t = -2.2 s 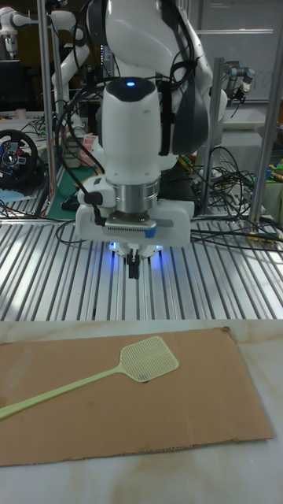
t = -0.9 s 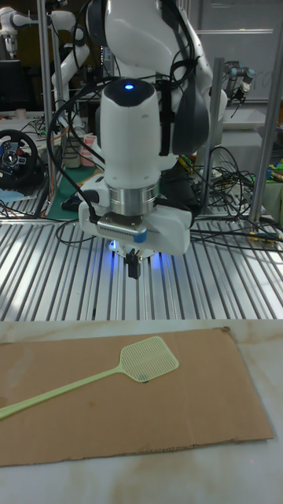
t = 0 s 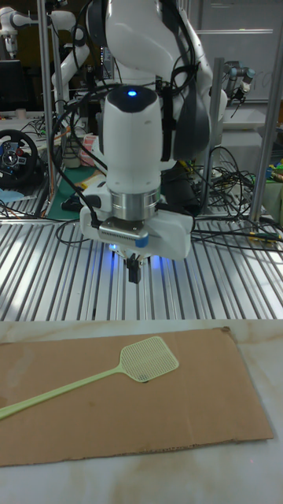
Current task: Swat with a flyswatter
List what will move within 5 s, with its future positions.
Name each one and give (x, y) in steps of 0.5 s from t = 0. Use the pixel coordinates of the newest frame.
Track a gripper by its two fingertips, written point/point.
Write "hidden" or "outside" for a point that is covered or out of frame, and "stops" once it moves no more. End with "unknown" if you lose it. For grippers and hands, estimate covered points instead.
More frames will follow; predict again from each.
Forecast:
robot gripper: (132, 282)/(138, 283) (127, 296)/(132, 297) (122, 305)/(127, 307) (115, 317)/(121, 318) (112, 324)/(117, 326) (112, 324)/(116, 326) (106, 329)/(110, 331) (96, 338)/(100, 341) (86, 347)/(90, 350) (77, 355)/(81, 357) (65, 365)/(69, 368)

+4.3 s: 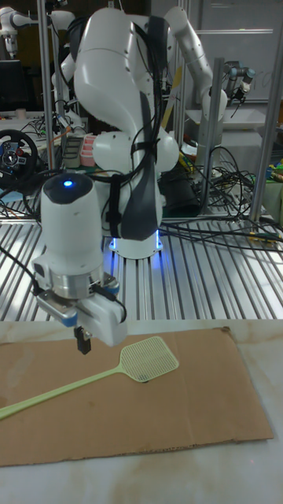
robot gripper: (82, 351)/(86, 353) (70, 361)/(74, 364) (58, 371)/(62, 374) (52, 375)/(57, 379) (51, 375)/(58, 382) (50, 375)/(59, 385) (49, 376)/(59, 388) (47, 376)/(60, 391) (46, 376)/(61, 393) (45, 376)/(61, 396) (44, 376)/(62, 399)

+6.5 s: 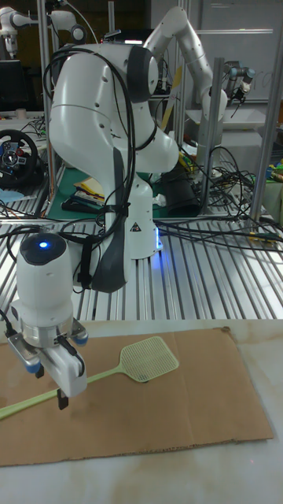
robot gripper: (40, 376)/(64, 407) (56, 366)/(77, 398) (75, 354)/(92, 386) (83, 349)/(98, 382) (83, 349)/(98, 382) (83, 349)/(98, 382) (83, 349)/(98, 382) (85, 352)/(96, 378) (87, 356)/(94, 374) (88, 360)/(93, 370) (89, 364)/(91, 367)

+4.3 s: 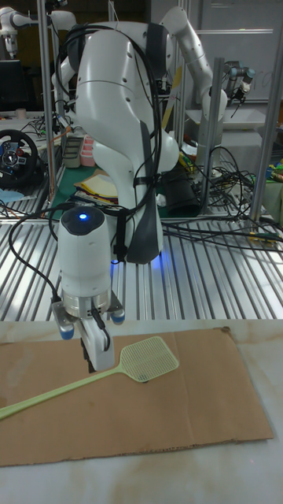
robot gripper: (88, 359)/(93, 372) (89, 363)/(91, 368) (89, 364)/(91, 367) (89, 364)/(90, 367) (87, 360)/(92, 371) (84, 354)/(94, 376) (83, 351)/(95, 381) (79, 351)/(93, 384) (71, 354)/(85, 387) (63, 358)/(78, 391) (36, 368)/(50, 402)

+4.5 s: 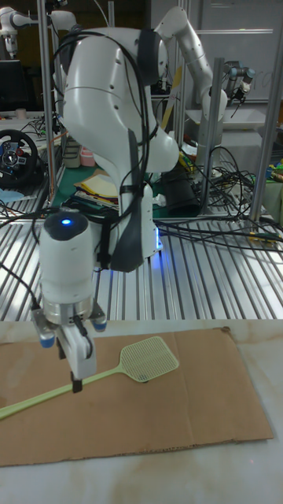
robot gripper: (63, 358)/(78, 391) (36, 368)/(50, 402) (25, 375)/(39, 410) (19, 382)/(33, 417) (16, 387)/(29, 422) (17, 389)/(29, 423) (18, 391)/(29, 425) (19, 392)/(29, 426) stops

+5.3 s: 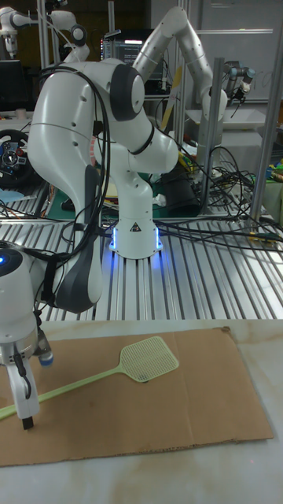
light green flyswatter: (89, 380) (89, 380) (89, 380) (89, 380) (89, 380) (89, 379) (89, 376) (87, 358) (85, 337) (87, 332) (89, 327)
robot gripper: (19, 394)/(29, 428) (20, 399)/(27, 423) (22, 404)/(26, 417) (23, 407)/(25, 414) (23, 407)/(25, 414) (23, 406)/(26, 413) (23, 402)/(26, 409) (24, 387)/(27, 393) (24, 368)/(28, 373) (21, 363)/(25, 369) (17, 358)/(21, 364)

